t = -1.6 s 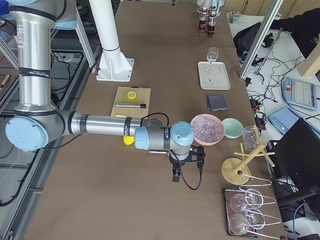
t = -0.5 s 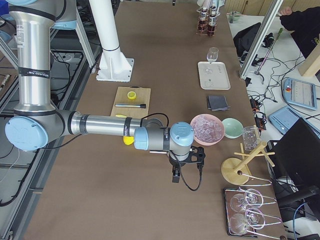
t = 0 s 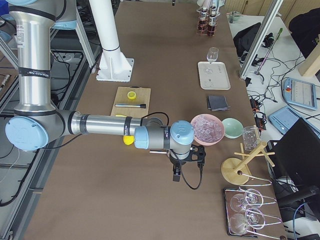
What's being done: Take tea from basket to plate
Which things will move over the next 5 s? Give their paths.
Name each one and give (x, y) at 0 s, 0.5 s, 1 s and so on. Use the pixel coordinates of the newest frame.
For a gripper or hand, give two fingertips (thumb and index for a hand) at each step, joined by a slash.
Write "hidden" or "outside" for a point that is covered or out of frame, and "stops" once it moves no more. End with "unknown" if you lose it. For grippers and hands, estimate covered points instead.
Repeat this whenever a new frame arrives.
robot's left gripper: (172, 3)/(172, 7) (173, 2)/(172, 6) (174, 1)/(175, 6) (177, 1)/(181, 5) (180, 0)/(188, 2) outside outside outside outside outside outside
robot's right gripper: (177, 160)/(176, 178) (178, 159)/(177, 177) (178, 159)/(177, 176) (177, 158)/(176, 176) (178, 156)/(177, 173) (178, 153)/(178, 171) (179, 153)/(178, 171) (179, 152)/(179, 170) (179, 152)/(179, 169) (179, 151)/(179, 169) (181, 145)/(181, 162)

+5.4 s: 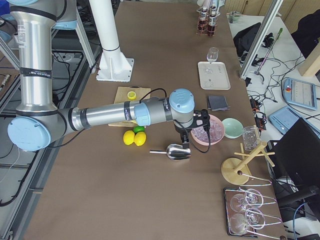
tea bottle with white cap: (212, 22) (212, 22) (212, 21) (211, 19) (208, 19) (199, 25) (188, 32) (168, 45) (173, 52) (173, 58) (172, 63)
copper wire basket: (206, 23) (206, 23) (206, 22) (205, 20) (202, 20) (192, 24) (181, 30) (161, 40) (165, 51) (167, 56) (167, 59)
robot's left gripper: outside (205, 1)/(213, 1) (207, 1)/(211, 1) outside outside outside (182, 6)/(185, 6) (169, 18)/(172, 18) (160, 26)/(163, 26) (160, 34)/(162, 34) (160, 38)/(163, 38)
robot's right gripper: (183, 128)/(186, 146) (189, 110)/(194, 127) (193, 96)/(200, 110) (190, 89)/(201, 100) (185, 76)/(199, 84) (186, 65)/(200, 69) (183, 64)/(198, 66) (185, 66)/(200, 67) (185, 62)/(200, 64) (182, 64)/(196, 66) (182, 61)/(196, 63)

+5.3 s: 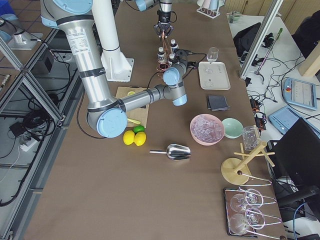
copper wire basket: (167, 61) (166, 62) (166, 63) (164, 64) (163, 64) stops
robot's right gripper: (182, 60)/(195, 62) (181, 60)/(195, 62) (181, 58)/(194, 59) (180, 54)/(193, 56) (180, 53)/(193, 56) (175, 53)/(187, 56) (169, 52)/(182, 55) (167, 52)/(179, 56) (167, 53)/(179, 57) (166, 54)/(177, 58) (167, 54)/(176, 58)

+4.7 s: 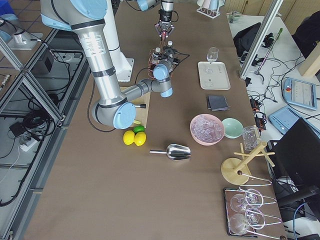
tea bottle with white cap: hidden hidden hidden hidden hidden hidden hidden hidden (221, 73) (218, 73) (214, 73)
copper wire basket: (161, 64) (161, 64) (161, 64) (161, 64) (161, 65) (162, 65) (166, 57) (171, 50) (177, 42) (188, 36) (199, 31)
robot's left gripper: (161, 42)/(163, 42) (161, 42)/(163, 42) (160, 42)/(163, 42) (160, 42)/(163, 42) (160, 42)/(163, 42) (160, 42)/(163, 42) (160, 40)/(163, 41) (167, 31)/(169, 31) (177, 17)/(180, 17) (191, 4)/(193, 4) (204, 5)/(206, 5)
robot's right gripper: (166, 54)/(177, 58) (167, 55)/(175, 57) (169, 55)/(173, 57) (168, 53)/(172, 54) (172, 46)/(176, 48) (179, 38)/(183, 40) (191, 37)/(196, 39) (214, 50)/(219, 52) (226, 58)/(230, 60) (223, 57)/(227, 60) (218, 57)/(221, 60)

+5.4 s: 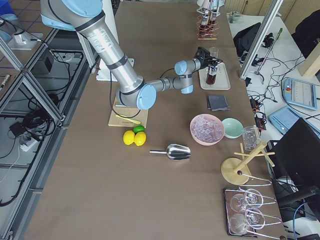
wooden mug tree: (244, 162) (244, 162) (244, 162) (244, 162) (244, 162) (244, 162) (243, 163) (240, 165) (237, 166) (231, 167) (224, 167)
clear glass mug: (250, 138) (250, 138) (250, 138) (250, 138) (250, 138) (250, 138) (247, 142) (239, 151) (232, 160) (233, 167) (235, 174)
robot's left gripper: (210, 2)/(212, 2) outside outside outside outside outside outside outside outside outside/(176, 2) outside/(176, 4)
robot's right gripper: (214, 59)/(217, 61) (213, 58)/(217, 61) (213, 56)/(222, 62) (220, 58)/(231, 65) (217, 69)/(229, 77) (220, 87)/(229, 96) (222, 102)/(232, 113) (215, 126)/(222, 141) (201, 145)/(204, 162) (203, 142)/(207, 158) (203, 142)/(207, 157)

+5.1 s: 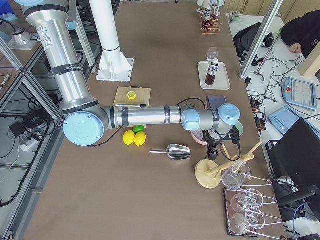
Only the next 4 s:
clear glass mug: (235, 175) (231, 174) (226, 172) (223, 171) stops
human hand: (301, 50)/(298, 53) (300, 50)/(298, 52) (300, 50)/(298, 52) (299, 49)/(298, 52) (299, 49)/(298, 52) outside outside outside (306, 44)/(303, 47)
robot's left gripper: (174, 0)/(175, 5) outside/(174, 4) outside/(171, 3) outside/(168, 3) outside/(168, 2) outside/(169, 2) outside/(170, 2) stops
robot's right gripper: (203, 141)/(207, 157) (204, 139)/(208, 155) (205, 130)/(208, 145) (205, 125)/(208, 140) (205, 116)/(208, 130) (192, 118)/(193, 132) (177, 140)/(177, 155) (177, 157)/(179, 174) (178, 160)/(180, 178)

